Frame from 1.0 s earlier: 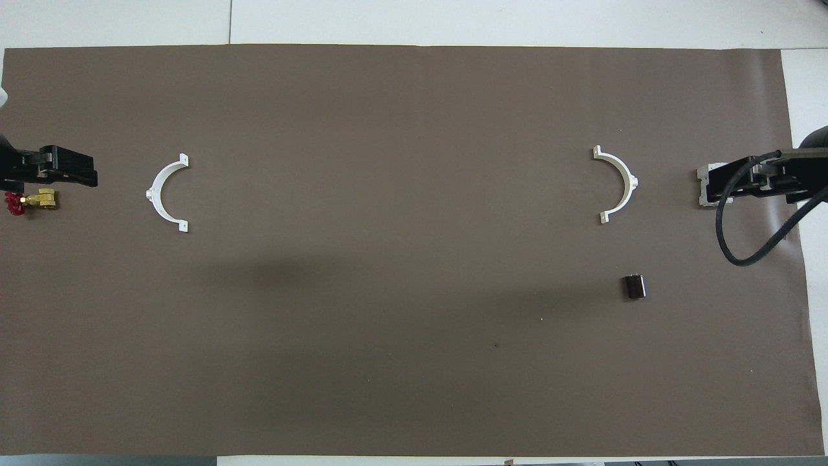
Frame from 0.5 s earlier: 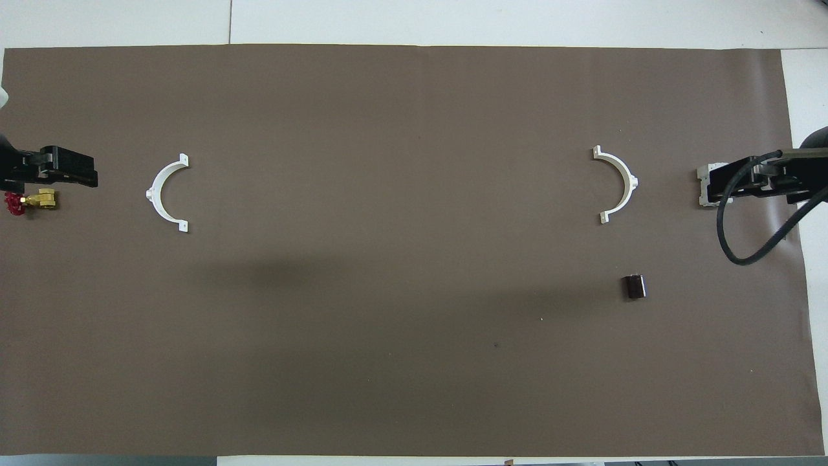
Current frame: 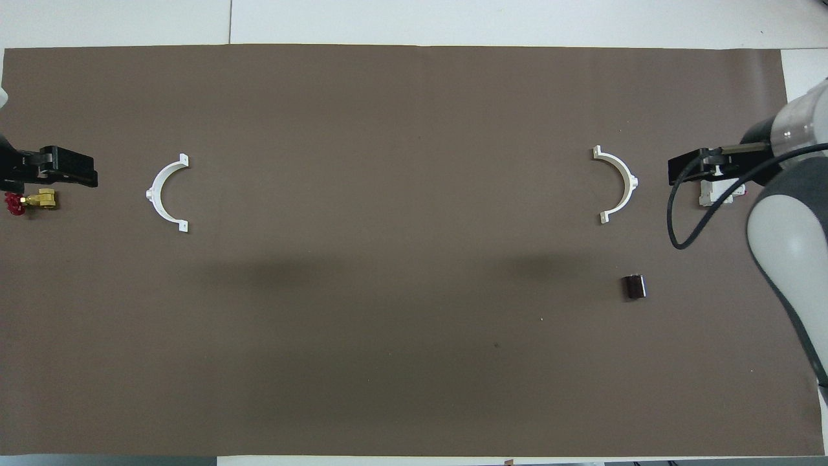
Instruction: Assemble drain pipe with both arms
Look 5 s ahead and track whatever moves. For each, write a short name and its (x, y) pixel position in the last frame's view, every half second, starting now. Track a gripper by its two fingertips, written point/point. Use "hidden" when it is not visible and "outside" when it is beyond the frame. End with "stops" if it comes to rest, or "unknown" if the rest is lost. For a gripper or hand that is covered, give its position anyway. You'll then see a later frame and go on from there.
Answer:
white half-ring pipe clamp: (168, 193) (168, 193) (168, 193) (168, 193) (168, 193) (169, 193) (169, 194) (164, 189) (156, 185) (175, 180) (253, 187)
white half-ring pipe clamp: (616, 184) (616, 184) (616, 184) (616, 184) (616, 184) (616, 184) (598, 184) (519, 174) (431, 196) (403, 213) (400, 220)
robot's left gripper: (88, 178)/(18, 185) (85, 173)/(16, 180) (123, 172)/(65, 175) (147, 176)/(98, 177) (167, 194)/(122, 194) (160, 195)/(143, 194) (157, 194)/(147, 193) (151, 187)/(140, 187) (140, 182)/(129, 182) (152, 180)/(141, 179) (241, 183)/(230, 183)
robot's right gripper: (737, 174)/(672, 177) (663, 158)/(615, 164) (651, 174)/(610, 180) (640, 181)/(610, 187) (638, 177)/(614, 182) (638, 180)/(622, 184) (629, 179)/(619, 181) (548, 166)/(537, 167) (432, 200)/(422, 201) (419, 213)/(409, 214) (419, 220)/(403, 221)

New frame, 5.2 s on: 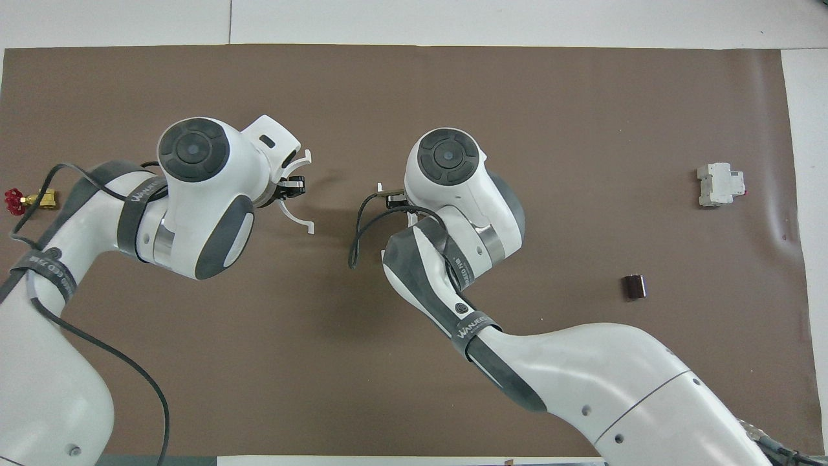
white half-ring pipe clamp: (294, 192) (343, 209) (359, 219) stops
robot's left gripper: (280, 193)/(269, 194) (334, 207)/(323, 207) (346, 218)/(336, 218) (349, 220)/(339, 220) (350, 220)/(340, 221) (352, 222)/(343, 223) (366, 215)/(329, 217) (296, 175)/(247, 186) (164, 176)/(104, 180) (76, 178)/(7, 182) (56, 186)/outside
robot's right gripper: (441, 205)/(407, 207) (594, 178)/(533, 175) (760, 213)/(684, 214) (761, 223)/(688, 226) (764, 222)/(691, 224) (766, 222)/(692, 223) (772, 222)/(699, 222) (795, 213)/(720, 212) (826, 211)/(751, 211) stops

